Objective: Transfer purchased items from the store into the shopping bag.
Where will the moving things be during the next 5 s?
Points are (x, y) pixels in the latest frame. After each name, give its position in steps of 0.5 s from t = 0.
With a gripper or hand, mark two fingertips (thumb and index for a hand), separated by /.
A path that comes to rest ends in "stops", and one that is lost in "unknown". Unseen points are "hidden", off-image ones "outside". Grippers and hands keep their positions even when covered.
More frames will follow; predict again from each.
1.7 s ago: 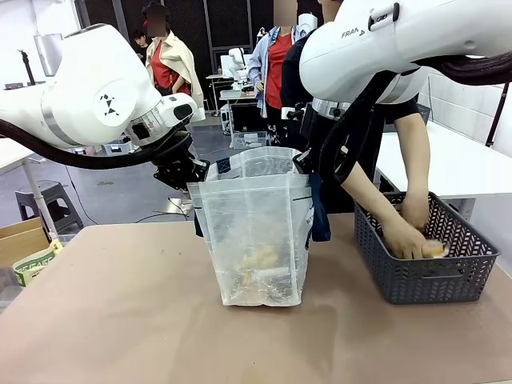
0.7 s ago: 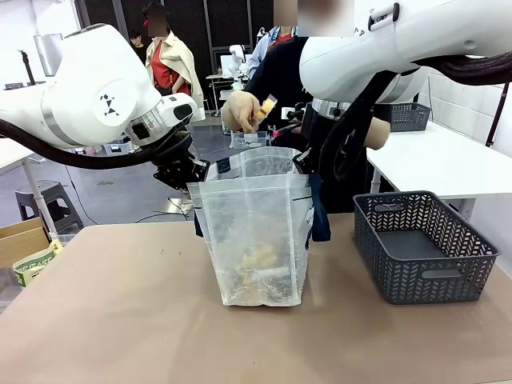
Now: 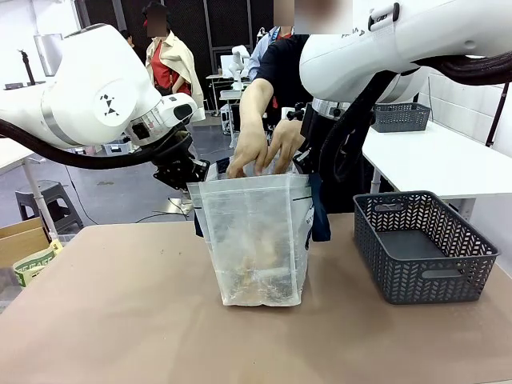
dark gray plastic basket: (422, 248) (422, 248) (422, 248) (422, 248) (422, 248) (422, 247) (423, 230) (427, 192) (431, 155) (446, 143) (458, 147)
small yellow snack packet: (249, 270) (249, 275) (248, 279) (248, 284) stops
hand on the left: (258, 172)/(242, 186) outside outside outside outside outside outside outside (392, 128)/(397, 133) (405, 130)/(410, 136) (418, 134)/(420, 148)
hand on the right: (276, 168)/(264, 167) (313, 180)/(306, 182) (349, 193)/(347, 196) (386, 205)/(389, 210) (376, 195)/(382, 209) (378, 190)/(380, 207) (391, 182)/(389, 196) (396, 162)/(402, 175) (402, 142)/(414, 154) (424, 134)/(438, 145) (440, 138)/(453, 150)

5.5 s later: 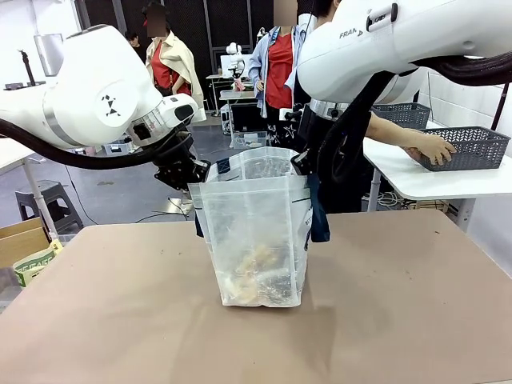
translucent white shopping bag with navy handles: (256, 228) (243, 223) (231, 217) (228, 217) (230, 222) (232, 229) (230, 232) (230, 230) (235, 233) (236, 236) (238, 238)
dark gray plastic basket: (400, 117) (400, 117) (400, 117) (400, 117) (400, 117) (400, 117) (400, 117) (401, 118) (410, 125) (421, 130) (423, 130)
small yellow snack packet: (248, 284) (227, 280) (205, 270) (200, 269) (206, 276) (213, 285) (214, 288) (215, 288) (221, 289) (224, 292) (226, 293)
hand on the left: (421, 134)/(421, 152) (389, 136)/(386, 145) outside outside outside outside outside outside outside outside outside
hand on the right: (444, 140)/(456, 151) (401, 159)/(403, 165) (327, 218)/(335, 226) (326, 218)/(334, 226) (334, 218)/(341, 226) (336, 218)/(343, 226) (331, 217)/(338, 226) stops
second person's hand: outside outside outside outside outside outside outside (384, 109)/(390, 113) (391, 115)/(397, 120) (400, 119)/(407, 124) (402, 119)/(409, 124)
robot's left gripper: (203, 200)/(202, 200) (192, 185)/(192, 185) (184, 170)/(184, 170) (181, 170)/(180, 170) (182, 172)/(182, 172) (184, 192)/(184, 192) (189, 203)/(188, 203) (191, 201)/(190, 201) (203, 195)/(202, 195) (204, 199)/(203, 199) (213, 203)/(212, 203)
robot's right gripper: (308, 195)/(308, 195) (289, 191)/(289, 191) (277, 190)/(276, 190) (279, 192)/(279, 192) (279, 191)/(278, 191) (286, 201)/(285, 201) (289, 210)/(288, 210) (282, 203)/(281, 203) (264, 195)/(264, 195) (260, 195)/(260, 195) (253, 195)/(252, 195)

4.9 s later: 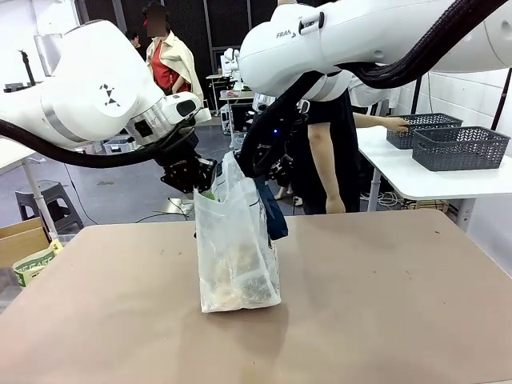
hand on the right: (328, 216)/(336, 225) (324, 215)/(332, 224) (317, 216)/(324, 224) (317, 216)/(324, 224) (317, 215)/(323, 224) (307, 206)/(310, 215) (296, 197)/(297, 205) (292, 195)/(295, 202) (290, 193)/(294, 200) (293, 191)/(295, 201) (295, 192)/(296, 202)
robot's left gripper: (211, 203)/(210, 203) (216, 201)/(215, 201) (217, 202)/(216, 202) (225, 200)/(216, 202) (240, 189)/(216, 195) (245, 186)/(214, 196) (245, 195)/(214, 204) (238, 207)/(217, 209) (229, 207)/(224, 208) stops
robot's right gripper: (255, 195)/(254, 195) (246, 194)/(246, 194) (245, 195)/(244, 195) (245, 195)/(244, 195) (245, 195)/(244, 195) (241, 195)/(241, 195) (236, 197)/(235, 197) (235, 196)/(234, 196) (236, 198)/(235, 197) (237, 198)/(237, 198) (247, 191)/(235, 190)

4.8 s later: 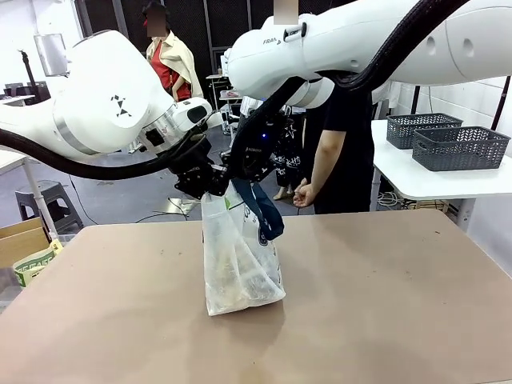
translucent white shopping bag with navy handles: (242, 240) (242, 238) (242, 238) (242, 238) (242, 238) (242, 238) (238, 234) (217, 219) (174, 194) (120, 193) (81, 203)
small yellow snack packet: (230, 293) (230, 293) (230, 293) (230, 293) (230, 293) (230, 293) (227, 289) (207, 271) (165, 246) (115, 250) (75, 261)
hand on the right: (295, 190)/(295, 202) (295, 195)/(297, 204) (296, 197)/(297, 204) (297, 198)/(298, 205) stops
robot's left gripper: (227, 208)/(226, 209) (227, 209)/(226, 209) (227, 209)/(226, 209) (227, 209)/(226, 209) (227, 209)/(226, 209) (227, 209)/(226, 209) (226, 202)/(225, 202) (202, 170)/(201, 170) (156, 147)/(155, 147) (94, 148)/(93, 148) (59, 161)/(58, 160)
robot's right gripper: (240, 197)/(237, 196) (255, 183)/(233, 179) (292, 179)/(265, 179) (314, 161)/(310, 175) (304, 150)/(302, 163) stops

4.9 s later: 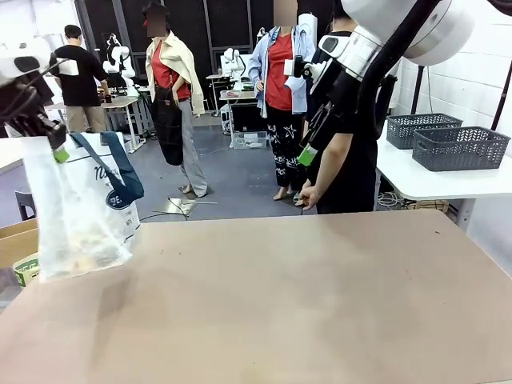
translucent white shopping bag with navy handles: (82, 204) (74, 199) (72, 211) (68, 226) (70, 230) (70, 230) (69, 232) (71, 235) stops
small yellow snack packet: (78, 262) (61, 258) (58, 268) (63, 281) (67, 285) (67, 285) (68, 287) (70, 289) stops
robot's left gripper: (64, 159)/(63, 159) (47, 161)/(46, 160) (45, 177)/(44, 177) (40, 196)/(39, 196) (41, 198)/(40, 198) (41, 198)/(40, 198) (43, 200)/(38, 198) (41, 195)/(20, 189) (41, 195)/(9, 187) (41, 193)/(8, 184) (41, 190)/(9, 181)

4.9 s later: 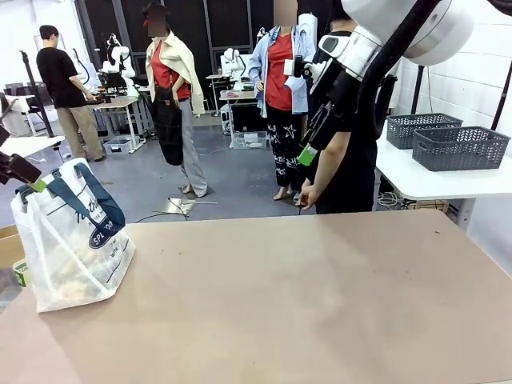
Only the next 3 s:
robot's left gripper: (41, 189)/(8, 181) (40, 173)/(12, 155) (78, 166)/(75, 142) (103, 172)/(114, 147) (103, 180)/(117, 159) stops

